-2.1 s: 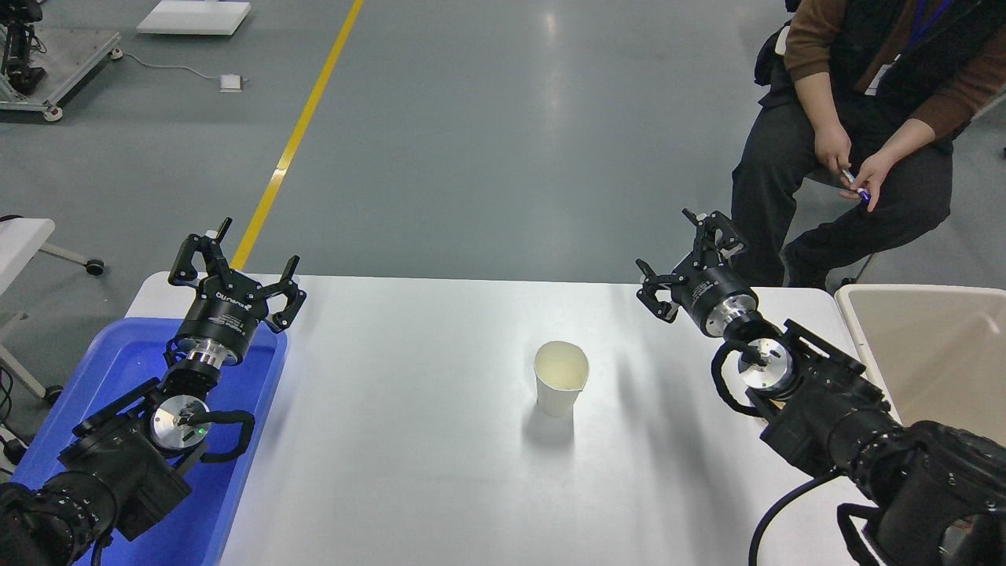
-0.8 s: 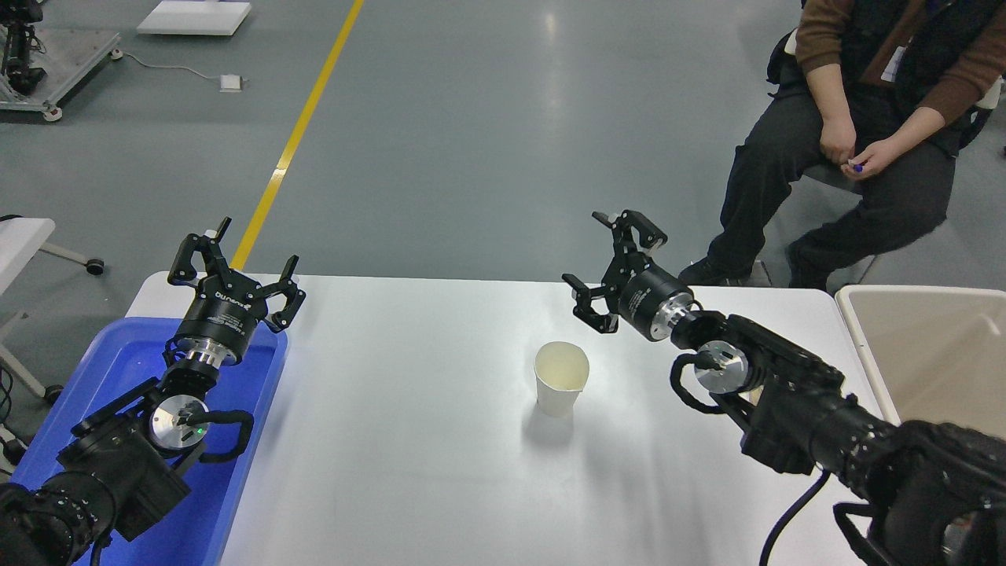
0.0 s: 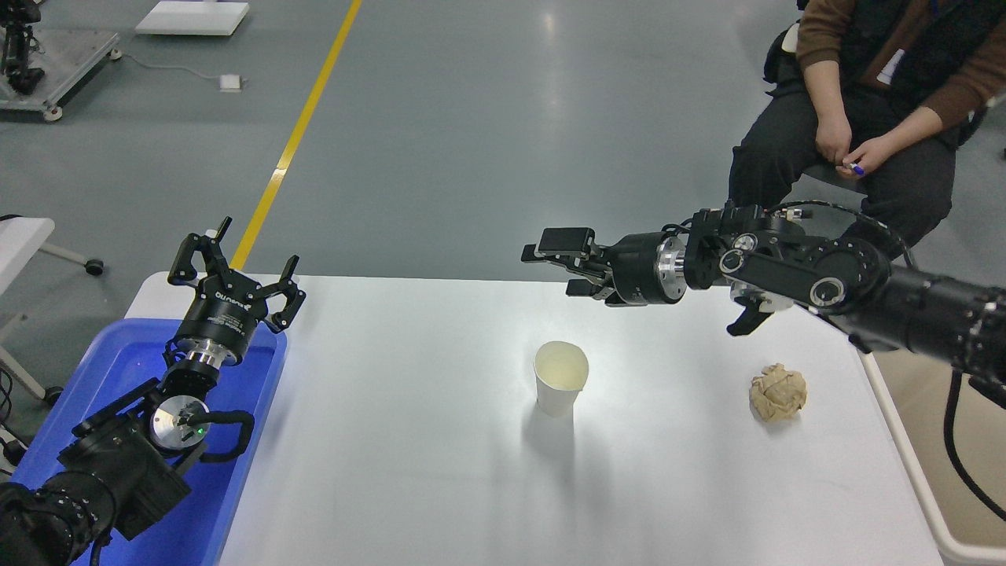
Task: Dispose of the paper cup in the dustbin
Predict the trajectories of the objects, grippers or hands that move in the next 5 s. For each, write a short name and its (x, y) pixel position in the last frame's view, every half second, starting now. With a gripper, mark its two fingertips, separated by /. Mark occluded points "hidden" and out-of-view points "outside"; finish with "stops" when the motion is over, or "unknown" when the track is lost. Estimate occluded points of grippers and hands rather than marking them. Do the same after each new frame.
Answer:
white paper cup: (560, 377) (560, 377) (560, 377) (560, 377) (560, 377) (560, 377) (560, 377) (560, 377) (558, 376) (556, 375) (567, 347)
white marker with blue cap: (852, 167) (850, 157) (846, 159) (841, 163) (842, 162) (843, 162) (843, 162) (843, 162) (843, 162) (843, 162) (846, 122)
right gripper: (527, 256)/(525, 248) (565, 292)/(567, 281) (567, 337)/(563, 324) (565, 343)/(559, 331) (550, 350)/(543, 338) (549, 366)/(543, 353) (554, 376)/(548, 362) (557, 382)/(551, 368) (562, 379)/(555, 366) (568, 371)/(561, 360) (583, 337)/(576, 326)

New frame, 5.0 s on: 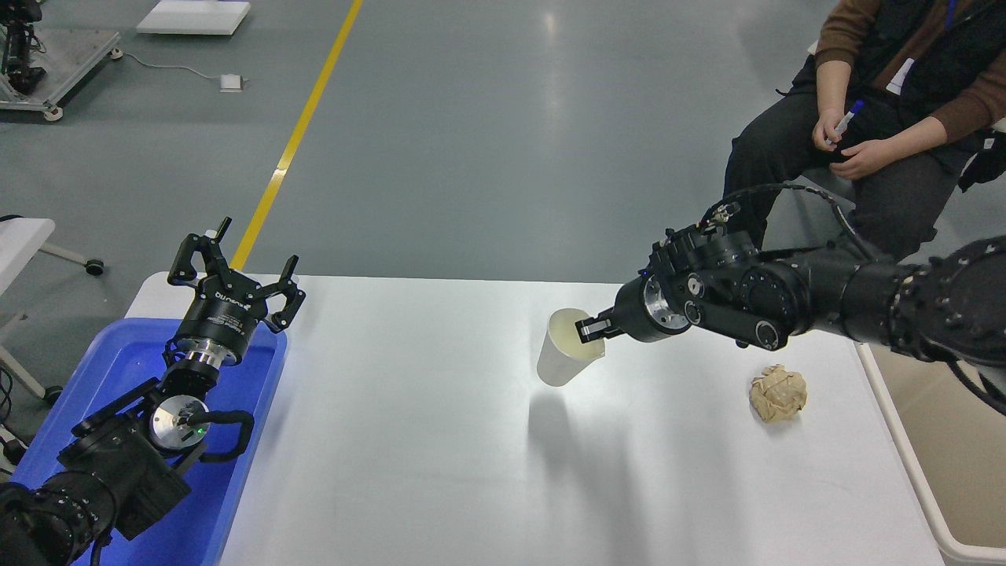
white paper cup: (567, 346) (603, 262) (671, 190) (859, 142) hidden hidden hidden hidden (997, 423) hidden hidden
white marker with blue cap: (846, 121) (846, 124) hidden hidden (832, 138) (846, 150) (841, 166) stops
right gripper: (583, 336)/(577, 325) (624, 251)/(617, 235) (698, 181)/(695, 159) (898, 153)/(893, 143) outside outside outside outside (983, 475)/(1003, 446) (972, 450)/(1002, 427) (947, 346)/(980, 334)

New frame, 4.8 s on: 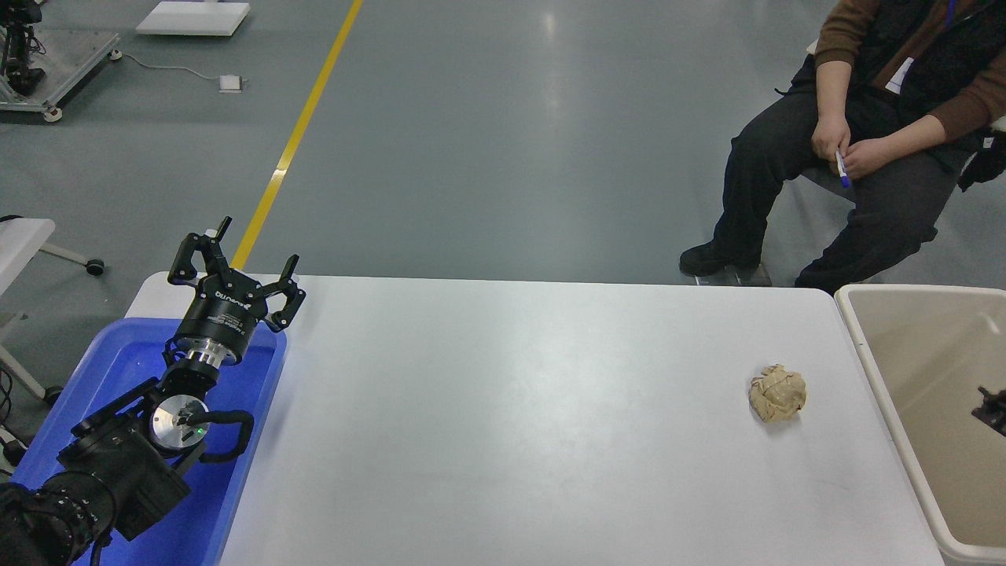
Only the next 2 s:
right gripper: (979, 388)/(1004, 393) (894, 275)/(940, 235) (784, 204)/(838, 137) (672, 221)/(721, 158) (624, 243)/(678, 193)

